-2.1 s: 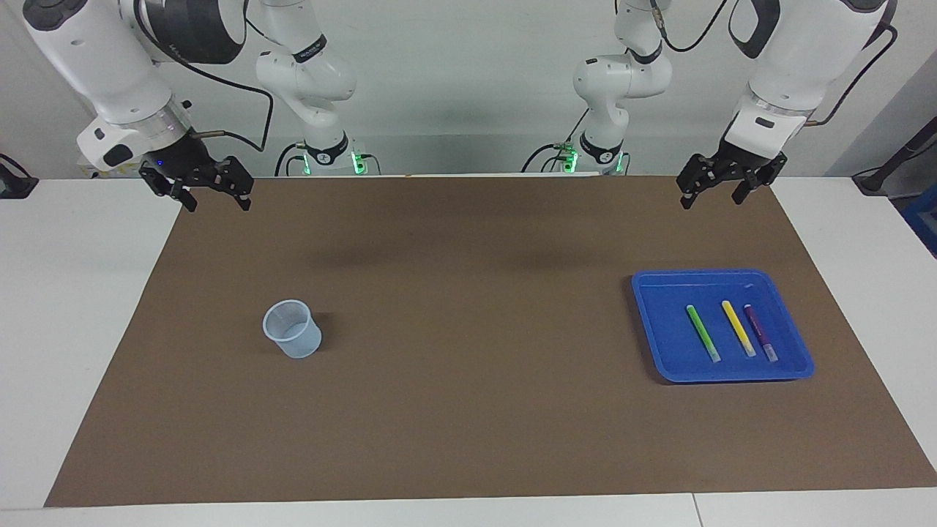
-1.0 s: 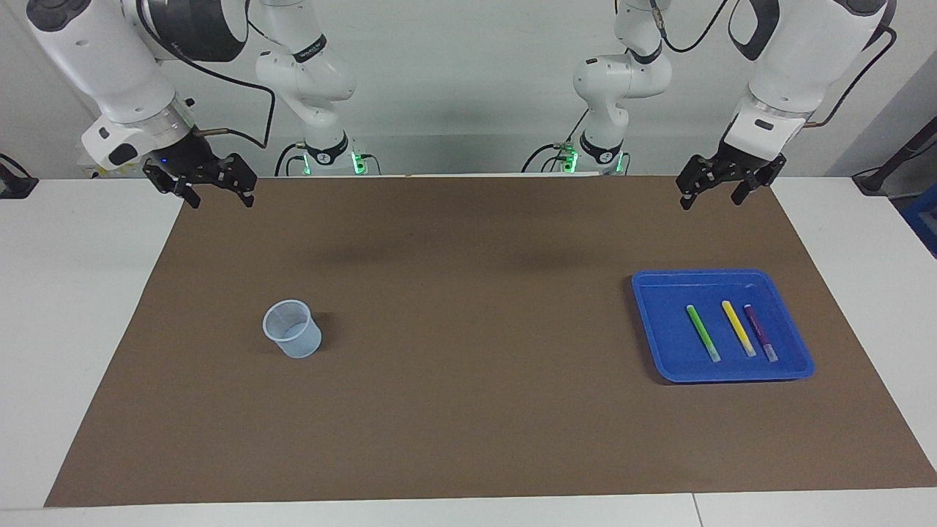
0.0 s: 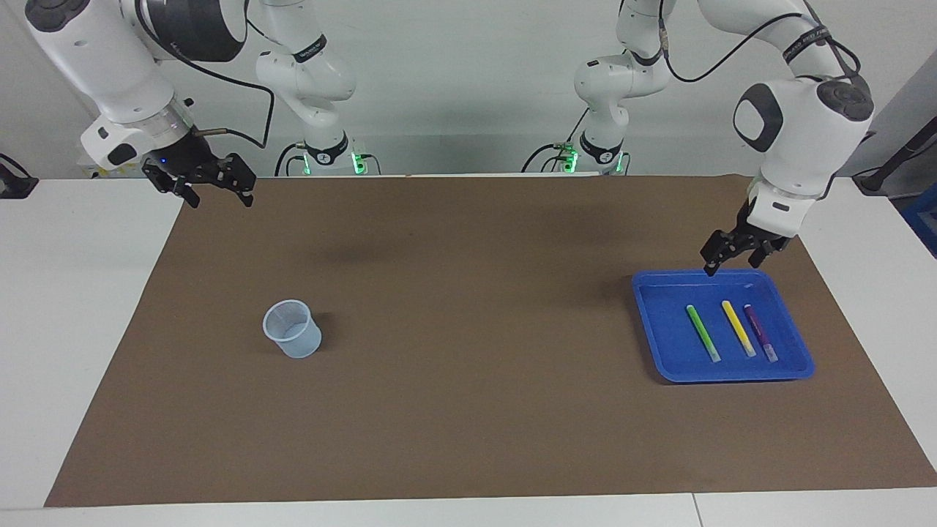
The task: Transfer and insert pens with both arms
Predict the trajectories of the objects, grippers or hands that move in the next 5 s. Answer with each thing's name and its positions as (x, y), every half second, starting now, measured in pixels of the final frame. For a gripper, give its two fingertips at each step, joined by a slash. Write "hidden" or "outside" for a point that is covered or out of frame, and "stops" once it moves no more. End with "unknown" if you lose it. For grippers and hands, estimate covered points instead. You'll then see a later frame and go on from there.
green pen: (703, 334) (703, 334) (703, 334) (703, 334) (703, 334) (703, 334) (704, 333) (700, 325) (693, 315) (656, 302) (578, 282)
robot's left gripper: (712, 274)/(753, 265) (711, 329)/(748, 320) (702, 341)/(740, 334) (691, 338)/(727, 331) (690, 337)/(722, 330) (693, 337)/(714, 333) (700, 336)/(707, 334) (714, 330)/(721, 328) (701, 319)/(706, 315) (646, 305)/(648, 299) (555, 282)/(556, 275)
robot's right gripper: (198, 203)/(247, 202) (198, 203)/(247, 202) (198, 203)/(247, 202) (198, 203)/(247, 202) (198, 203)/(247, 202) (202, 202)/(251, 201) (205, 200)/(253, 199) (200, 199)/(248, 199) (201, 199)/(249, 199) (209, 201)/(257, 199) (268, 214)/(310, 205)

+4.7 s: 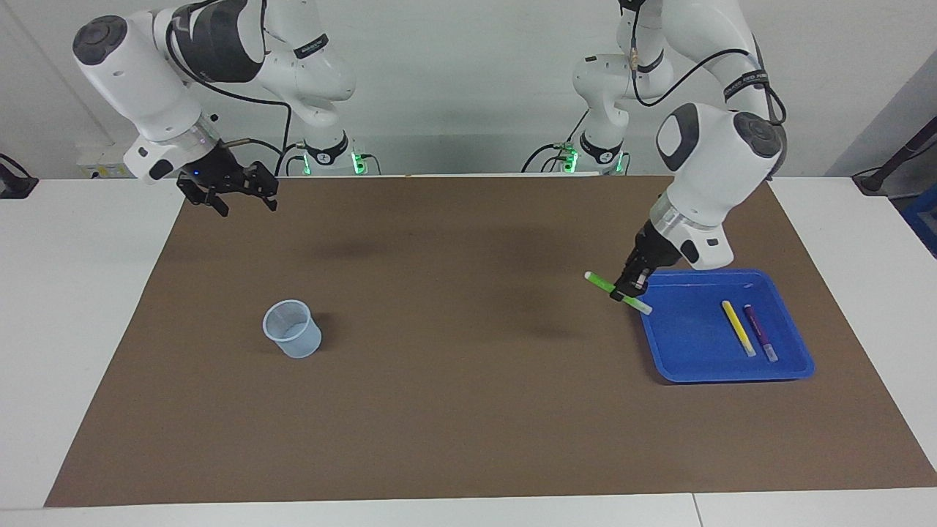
green pen: (618, 293) (549, 274) (459, 243) (398, 222) (384, 220) (382, 221) (382, 222) (379, 223) (362, 231) (315, 247) (270, 312)
robot's left gripper: (605, 296)/(607, 290) (531, 276)/(531, 269) (442, 246)/(442, 239) (393, 225)/(392, 219) (381, 226)/(379, 220) (380, 228)/(378, 222) (380, 229)/(378, 223) (379, 230)/(377, 223) (392, 231)/(381, 202) (431, 256)/(422, 227) (515, 289)/(510, 258)
robot's right gripper: (231, 214)/(276, 208) (290, 212)/(328, 199) (330, 211)/(363, 192) (334, 221)/(369, 197) (342, 227)/(371, 207) (350, 225)/(369, 212) (359, 221)/(368, 215) (360, 220)/(367, 214) (329, 235)/(338, 230) (275, 262)/(286, 258) (253, 301)/(263, 298)

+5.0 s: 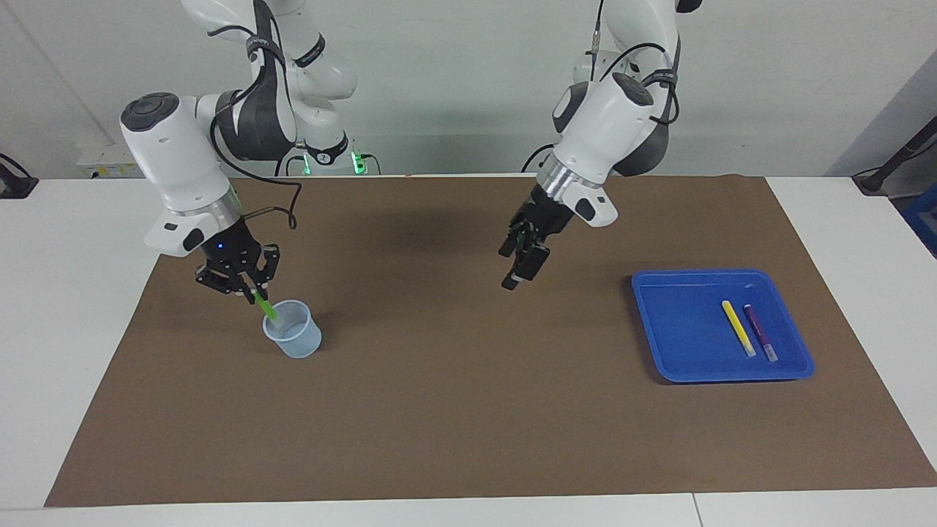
green pen: (269, 312) (276, 322) (283, 331) stops
robot's left gripper: (510, 288)/(505, 258) (582, 298)/(576, 266) (639, 301)/(639, 273) (670, 291)/(684, 268) (710, 283)/(740, 268) (730, 283)/(768, 274) (737, 286)/(773, 274) (739, 294)/(775, 283) (730, 326)/(770, 320) (735, 338)/(773, 332) (725, 341)/(763, 335)
robot's right gripper: (253, 300)/(263, 296) (258, 315)/(268, 312) (247, 333)/(285, 320) (190, 276)/(243, 263) (189, 224)/(243, 213) (195, 222)/(247, 212) (193, 219)/(245, 210) (195, 216)/(247, 206) stops

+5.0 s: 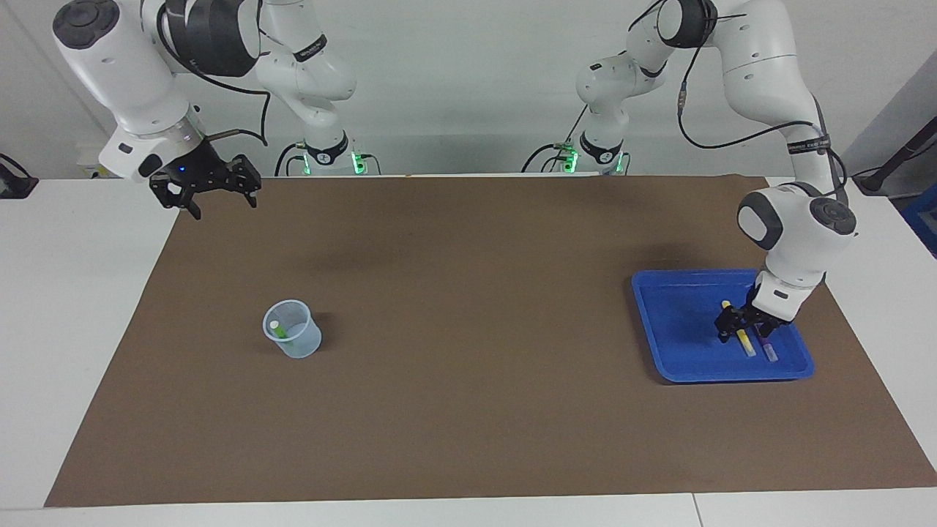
yellow pen: (738, 328) (737, 328) (736, 329) (732, 329) (729, 331) (731, 329) (713, 325) (638, 310) (545, 293) (479, 283) (422, 268)
robot's left gripper: (725, 341)/(763, 335) (718, 338)/(753, 333) (719, 339)/(747, 335) (724, 339)/(740, 337) (727, 339)/(734, 338) (738, 335)/(745, 334) (717, 338)/(721, 335) (640, 316)/(642, 310) (545, 301)/(546, 295) (472, 294)/(471, 288) (417, 276)/(415, 270)
robot's right gripper: (200, 215)/(252, 204) (200, 214)/(252, 204) (201, 214)/(252, 204) (201, 214)/(252, 203) (203, 214)/(254, 203) (204, 213)/(255, 203) (201, 214)/(251, 201) (199, 207)/(249, 193) (251, 206)/(292, 183) (295, 226)/(328, 198) (333, 249)/(366, 221)

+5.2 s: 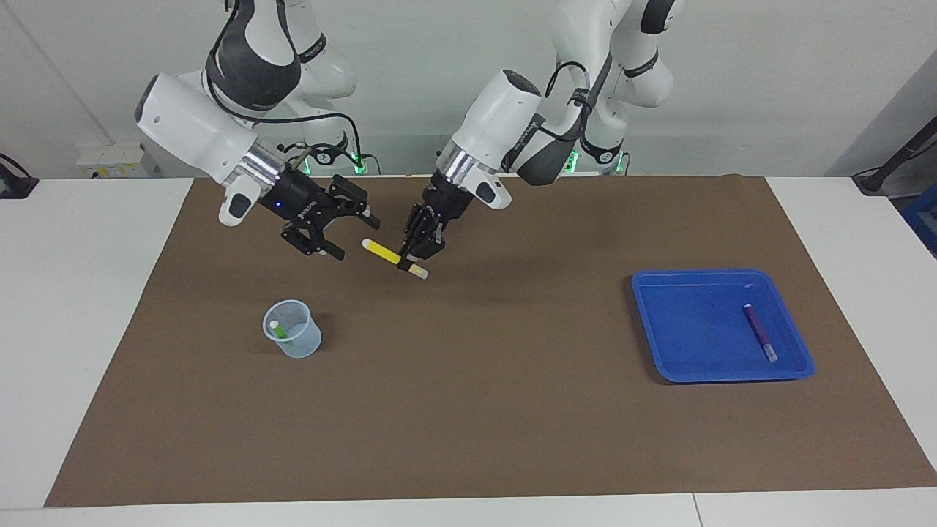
yellow pen: (395, 259) (388, 255) (387, 254) (387, 253) (387, 253) (380, 256) (366, 261) (339, 269) (282, 286) (282, 308) (289, 329)
robot's left gripper: (402, 270)/(400, 264) (395, 265)/(394, 260) (393, 264)/(391, 259) (393, 264)/(391, 259) (393, 264)/(391, 259) (394, 266)/(391, 258) (414, 266)/(404, 244) (455, 286)/(449, 259) (523, 302)/(529, 274) (588, 302)/(605, 277) (644, 305)/(666, 283)
robot's right gripper: (344, 255)/(377, 227) (350, 256)/(376, 235) (364, 256)/(385, 239) (369, 255)/(382, 244) (372, 253)/(379, 248) (369, 254)/(376, 248) (349, 263)/(357, 258) (289, 274)/(298, 270) (271, 296)/(281, 293) (271, 308)/(280, 305) (259, 320)/(293, 310)

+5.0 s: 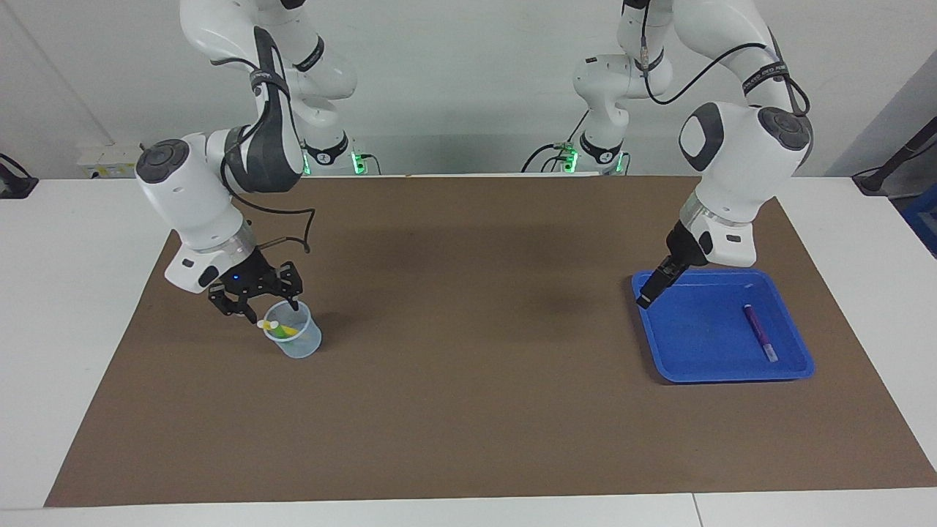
robot's left gripper: (646, 305)/(667, 283) (674, 307)/(694, 284) (725, 304)/(757, 289) (747, 321)/(789, 313) (749, 343)/(788, 336) (744, 341)/(783, 335) (741, 341)/(774, 336) (750, 341)/(763, 339) (758, 337)/(765, 335) (775, 334)/(780, 332) (730, 336)/(734, 331)
robot's right gripper: (256, 319)/(293, 308) (191, 266)/(243, 256) (195, 220)/(247, 211) (220, 215)/(271, 209) (221, 214)/(271, 208) (231, 215)/(281, 209) (234, 212)/(284, 207) stops

